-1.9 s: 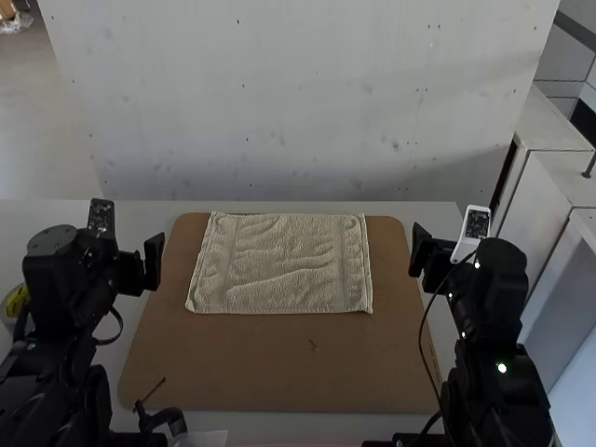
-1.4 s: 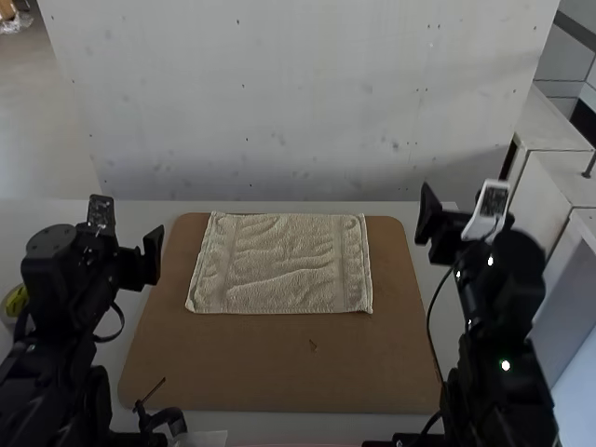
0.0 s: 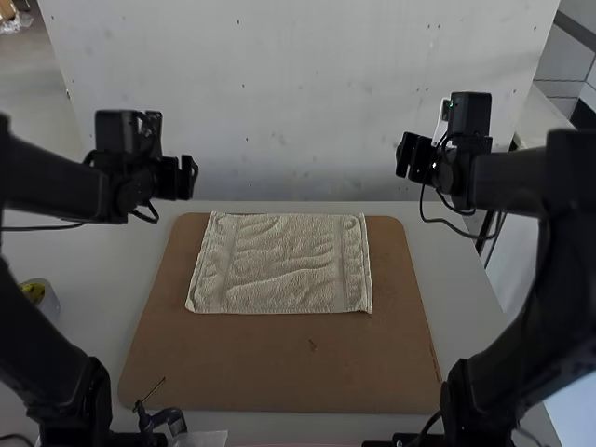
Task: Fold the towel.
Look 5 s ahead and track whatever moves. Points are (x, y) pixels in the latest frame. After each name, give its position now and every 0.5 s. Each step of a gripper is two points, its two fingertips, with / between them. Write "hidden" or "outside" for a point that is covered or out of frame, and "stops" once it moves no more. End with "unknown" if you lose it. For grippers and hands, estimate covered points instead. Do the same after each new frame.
left gripper: (196, 171)/(160, 173) (194, 180)/(159, 182) (192, 188)/(158, 190) (190, 195)/(156, 197) (188, 196)/(155, 197) (188, 200)/(156, 202) (191, 202)/(159, 204) (203, 205)/(171, 209) (219, 208)/(189, 213) (232, 211)/(205, 217) (228, 216)/(211, 219)
right gripper: (399, 155)/(430, 170) (381, 174)/(411, 188) (364, 193)/(392, 207) (349, 207)/(376, 222) (347, 206)/(369, 221) (350, 212)/(360, 220) (353, 216)/(358, 220) (358, 216)/(362, 220) (352, 213)/(357, 217) (348, 210)/(353, 214) (349, 210)/(353, 213)

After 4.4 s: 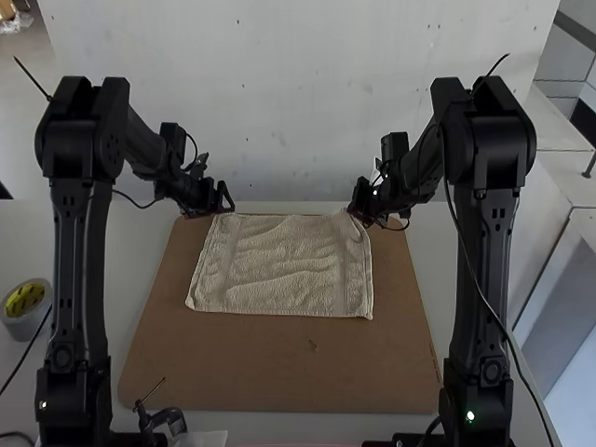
beige towel: (285, 265) (285, 265) (284, 265) (283, 263) (280, 258) (279, 263) (279, 269) (278, 275) (277, 282) (277, 288) (276, 291)
left gripper: (233, 210)/(204, 216) (229, 215)/(210, 219) (225, 219)/(216, 221) (220, 215)/(215, 217) (213, 201)/(208, 204) (202, 217)/(197, 220) (197, 232)/(192, 235) (197, 244)/(192, 247) (197, 256)/(192, 258) (198, 267)/(193, 270) (204, 269)/(193, 272)
right gripper: (348, 210)/(353, 214) (349, 210)/(353, 213) (349, 209)/(354, 213) (351, 208)/(356, 212) (355, 207)/(360, 211) (363, 213)/(368, 216) (366, 225)/(370, 229) (366, 238)/(371, 242) (366, 251)/(371, 254) (365, 259)/(370, 263) (360, 264)/(376, 272)

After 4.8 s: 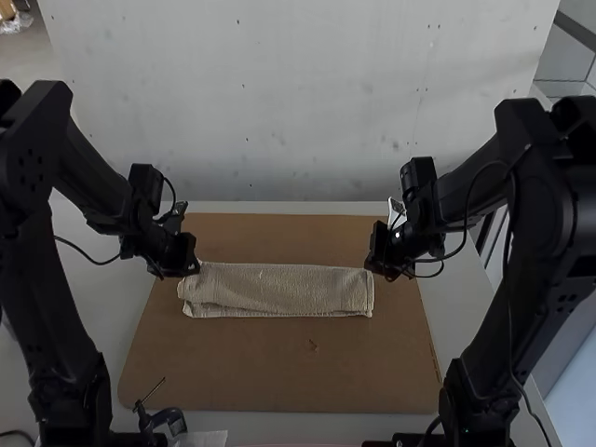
beige towel: (277, 291) (276, 291) (276, 291) (276, 291) (276, 291) (276, 291) (276, 291) (276, 291) (278, 290) (286, 287) (316, 281)
left gripper: (200, 270)/(196, 273) (210, 266)/(188, 271) (204, 242)/(175, 246) (196, 236)/(163, 239) (195, 223)/(158, 224) (193, 223)/(156, 225) (193, 223)/(156, 224) (192, 217)/(155, 219) stops
right gripper: (364, 266)/(370, 270) (354, 262)/(385, 276) (356, 226)/(391, 239) (332, 258)/(363, 269) (349, 287)/(381, 295) (343, 284)/(372, 296) (351, 289)/(379, 303) (347, 285)/(374, 296) (352, 284)/(368, 290) (363, 281)/(369, 283) (392, 271)/(398, 274)

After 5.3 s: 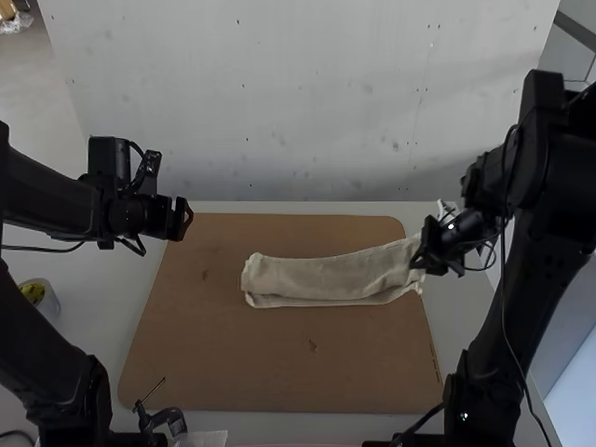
beige towel: (333, 277) (367, 271) (373, 269) (363, 262) (351, 264) (339, 266) (334, 267) (330, 267) (325, 268) stops
left gripper: (192, 219)/(155, 221) (192, 219)/(155, 221) (192, 219)/(155, 221) (191, 218)/(154, 220) (187, 216)/(150, 219) (184, 215)/(146, 218) (182, 215)/(143, 218) (182, 215)/(143, 219) (176, 213)/(138, 218) (177, 221)/(139, 225) (175, 220)/(137, 225)
right gripper: (410, 265)/(415, 268) (443, 262)/(448, 265) (442, 250)/(447, 253) (408, 221)/(413, 224) (371, 229)/(376, 231) (333, 237)/(338, 239) (315, 244)/(320, 246) (302, 250)/(308, 251) (277, 249)/(305, 261) (274, 224)/(306, 242) (278, 238)/(301, 250)

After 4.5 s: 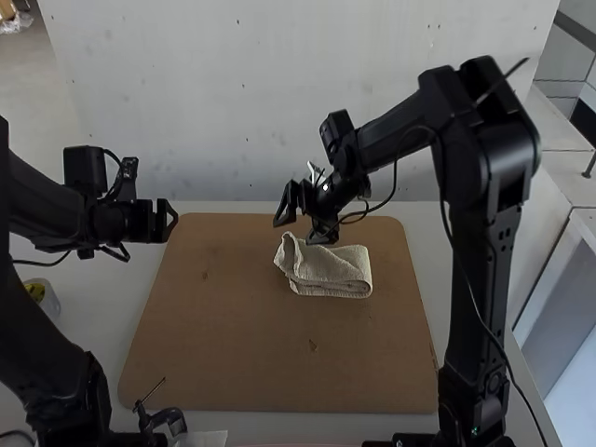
left gripper: (177, 221)/(139, 225) (175, 220)/(137, 225) (174, 220)/(135, 225) (172, 221)/(134, 226) (171, 224)/(133, 229) (171, 223)/(132, 228) (169, 212)/(127, 215) (166, 201)/(122, 202) (159, 195)/(111, 193) (154, 198)/(101, 196) (156, 202)/(102, 199)
right gripper: (274, 224)/(306, 242) (278, 238)/(301, 250) (283, 251)/(296, 257) (287, 264)/(292, 265) (286, 269)/(293, 272) (291, 253)/(311, 262) (337, 221)/(366, 232) (384, 188)/(421, 202) (415, 183)/(460, 198) (414, 206)/(462, 218) (409, 215)/(458, 224)

